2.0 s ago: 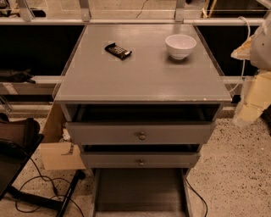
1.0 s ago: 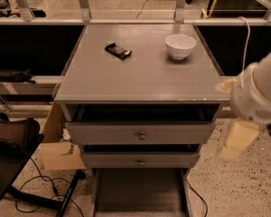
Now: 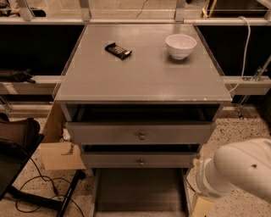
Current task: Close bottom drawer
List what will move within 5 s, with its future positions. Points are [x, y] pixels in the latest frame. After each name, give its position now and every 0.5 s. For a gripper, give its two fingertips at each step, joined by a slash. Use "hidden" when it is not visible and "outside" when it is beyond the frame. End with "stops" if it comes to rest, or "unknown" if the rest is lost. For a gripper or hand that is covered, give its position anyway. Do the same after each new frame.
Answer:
gray drawer with round knob: [140, 196] [140, 196] [140, 196] [140, 196] [140, 196] [140, 196] [140, 196] [140, 196] [140, 193] [140, 191] [140, 189]
robot gripper with yellow fingers: [194, 162]/[195, 215] [194, 175]/[193, 215] [191, 173]/[192, 215] [184, 195]/[187, 215] [178, 215]/[182, 215] [174, 215]/[178, 215] [170, 215]/[174, 215] [165, 215]/[167, 215] [159, 215]/[160, 215] [156, 215]/[156, 215] [153, 215]/[153, 215]

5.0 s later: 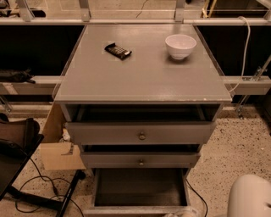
gray drawer with round knob: [140, 189] [140, 183] [141, 179] [140, 176] [140, 173] [140, 171] [140, 169] [140, 169] [140, 166] [140, 164] [140, 164]
robot gripper with yellow fingers: [153, 215]/[153, 215] [150, 212]/[150, 213] [150, 211]/[150, 214] [148, 205]/[148, 207] [145, 199]/[145, 201] [144, 193]/[144, 195] [143, 189]/[143, 191] [143, 189]/[143, 191] [146, 184]/[141, 199] [150, 178]/[140, 206] [150, 178]/[141, 203]

